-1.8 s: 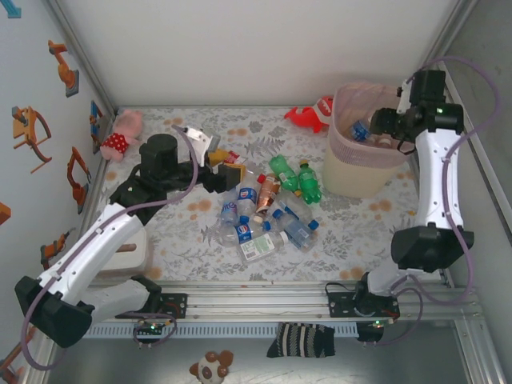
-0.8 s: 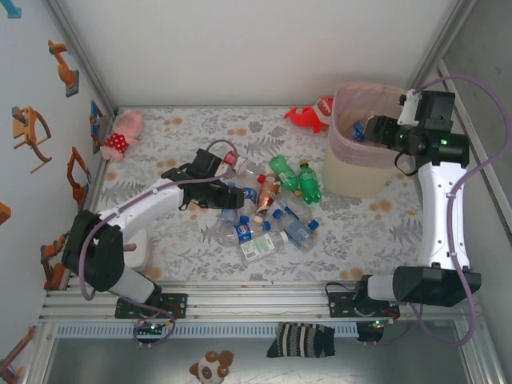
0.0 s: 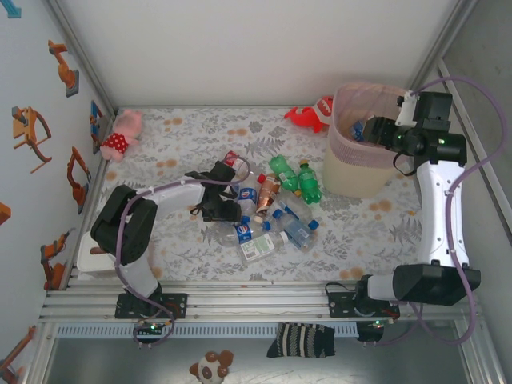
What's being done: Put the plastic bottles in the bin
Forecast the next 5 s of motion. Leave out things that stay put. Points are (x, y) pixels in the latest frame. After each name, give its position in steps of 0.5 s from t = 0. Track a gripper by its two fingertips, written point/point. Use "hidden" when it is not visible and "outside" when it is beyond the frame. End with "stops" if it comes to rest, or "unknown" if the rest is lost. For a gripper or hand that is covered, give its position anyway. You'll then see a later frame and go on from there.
clear water bottle with colourful blue label: (229, 207) (226, 195) (227, 182) (237, 160) (242, 154) (243, 154) (247, 153) (255, 151) (318, 121) (369, 97) hidden
robot's left gripper: (220, 219)/(236, 220) (218, 219)/(231, 220) (218, 198)/(231, 200) (236, 174)/(245, 179) (244, 170)/(252, 177) (245, 170)/(253, 177) (245, 170)/(253, 178) (241, 166)/(254, 178) (238, 166)/(251, 178) (235, 165)/(249, 178) (232, 164)/(246, 175)
robot's right gripper: (368, 130)/(390, 136) (367, 129)/(389, 135) (353, 127)/(373, 132) (302, 126)/(320, 128) (263, 128)/(280, 130) (245, 125)/(258, 127) (245, 125)/(253, 127) (260, 116)/(268, 118) (331, 85)/(339, 88) (393, 62)/(402, 65) (367, 74)/(377, 67)

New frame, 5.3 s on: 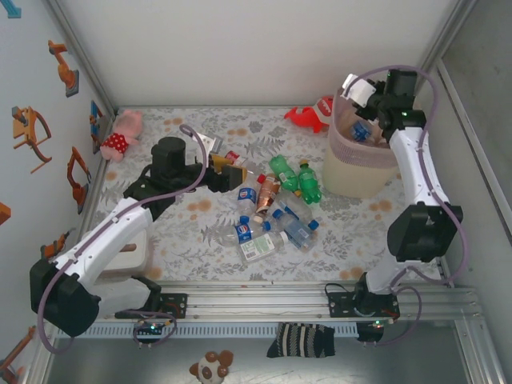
clear cola bottle with red label and cap: (242, 165) (242, 165) (242, 165) (242, 165) (242, 165) (241, 165) (241, 166) (240, 165) (226, 142) (231, 130) (239, 142)
robot's left gripper: (232, 162)/(246, 173) (232, 164)/(245, 174) (231, 165)/(244, 175) (227, 166)/(243, 171) (212, 169)/(230, 159) (224, 170)/(239, 151) (229, 174)/(237, 156) (228, 170)/(234, 156) (213, 139)/(220, 126) (223, 118)/(231, 116) (240, 127)/(242, 138)
robot's right gripper: (357, 96)/(362, 88) (353, 110)/(358, 101) (350, 109)/(362, 89) (356, 99)/(378, 87) (371, 105)/(395, 105) (372, 114)/(396, 115) (375, 118)/(400, 118) (375, 119)/(401, 119) (354, 124)/(377, 120) (305, 143)/(319, 132) (257, 155)/(264, 139)

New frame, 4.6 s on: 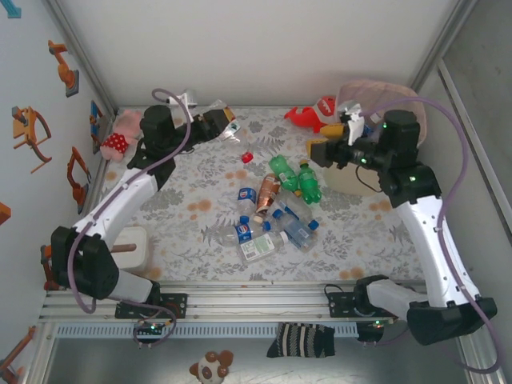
clear cola bottle with red label and cap: (231, 130) (240, 143) (245, 151) (244, 152) (280, 131) (341, 98) (364, 94) (357, 114) (350, 123) hidden (355, 134)
robot's left gripper: (223, 118)/(231, 116) (240, 127)/(242, 138) (245, 135)/(246, 149) (246, 136)/(246, 151) (236, 126)/(241, 149) (224, 126)/(234, 148) (224, 126)/(234, 147) (223, 129)/(234, 149) (223, 129)/(234, 149) (223, 130)/(234, 149) (223, 133)/(235, 148)
robot's right gripper: (306, 143)/(320, 132) (257, 155)/(265, 139) (241, 158)/(245, 140) (239, 163)/(242, 147) (242, 157)/(245, 144) (314, 98)/(324, 96) (358, 91)/(371, 95) (349, 115)/(361, 118) (341, 135)/(352, 138) (337, 138)/(355, 143) (348, 122)/(368, 126)

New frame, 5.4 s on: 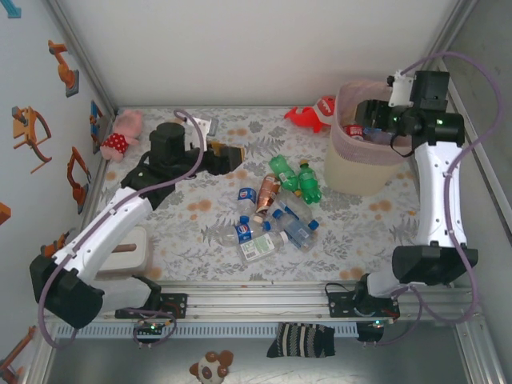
clear Pepsi bottle with blue label: (247, 197) (247, 197) (247, 197) (247, 197) (247, 197) (244, 189) (245, 165) (250, 150) (254, 155) (255, 157) (258, 155)
robot's left gripper: (227, 146)/(243, 153) (231, 179)/(249, 181) (236, 193)/(253, 195) (240, 199)/(256, 200) (241, 203)/(255, 203) (237, 197)/(249, 197) (241, 164)/(251, 167) (249, 144)/(254, 154) (257, 153)/(258, 166) (259, 155)/(259, 168) (257, 150)/(259, 168)
robot's right gripper: (359, 112)/(382, 116) (361, 121)/(385, 124) (361, 122)/(385, 125) (361, 122)/(385, 125) (360, 122)/(384, 125) (359, 121)/(382, 124) (340, 117)/(359, 117) (294, 127)/(306, 114) (258, 133)/(266, 116) (245, 135)/(252, 120) (245, 133)/(251, 121)

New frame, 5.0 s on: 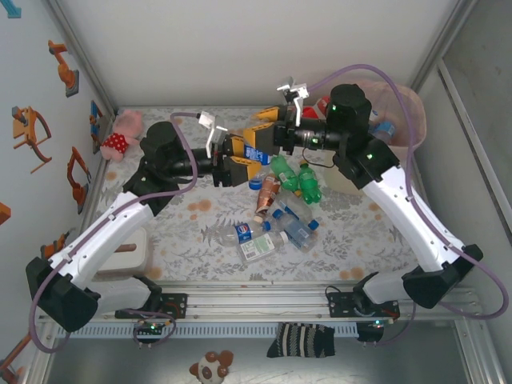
clear Pepsi bottle with blue label: (256, 157) (292, 128) (361, 107) (374, 112) (370, 127) (365, 133) stops
robot's left gripper: (258, 151)/(259, 168) (247, 148)/(253, 168) (246, 149)/(252, 168) (244, 150)/(250, 169) (244, 150)/(250, 169) (243, 151)/(250, 169) (241, 151)/(249, 168) (243, 168)/(253, 182) (247, 202)/(258, 217) (227, 212)/(233, 236) (229, 222)/(233, 244)
robot's right gripper: (245, 133)/(251, 122) (282, 104)/(293, 98) (364, 76)/(380, 79) (377, 80)/(393, 84) (362, 113)/(377, 115) (354, 124)/(370, 127) (354, 121)/(374, 124) (366, 103)/(390, 105) (368, 114)/(393, 117) (367, 119)/(391, 122) (366, 120)/(391, 122)

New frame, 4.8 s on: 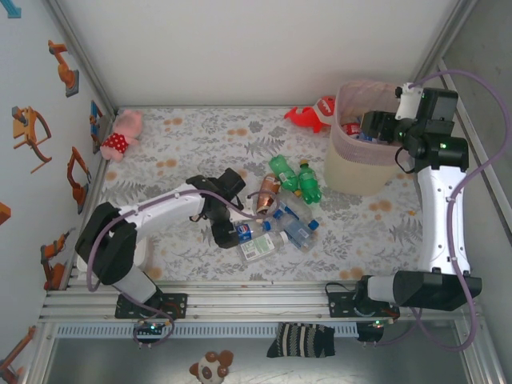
clear Pepsi bottle with blue label: (244, 233) (244, 233) (243, 226) (251, 203) (263, 173) (266, 159) (269, 155) (273, 151) (334, 119) (379, 120) (387, 131)
robot's left gripper: (228, 218)/(232, 242) (228, 227)/(232, 246) (226, 228)/(229, 243) (234, 208)/(238, 225) (255, 178)/(262, 194) (263, 166)/(269, 184) (264, 165)/(270, 183) (259, 161)/(268, 183) (252, 161)/(261, 185) (248, 163)/(258, 187) (248, 165)/(258, 189)
robot's right gripper: (366, 120)/(391, 122) (366, 120)/(390, 123) (367, 120)/(392, 122) (358, 117)/(381, 118) (322, 113)/(334, 103) (281, 126)/(285, 112) (271, 129)/(273, 122) (273, 125)/(276, 119) (337, 86)/(345, 83) (393, 82)/(402, 83) (387, 111)/(395, 112)

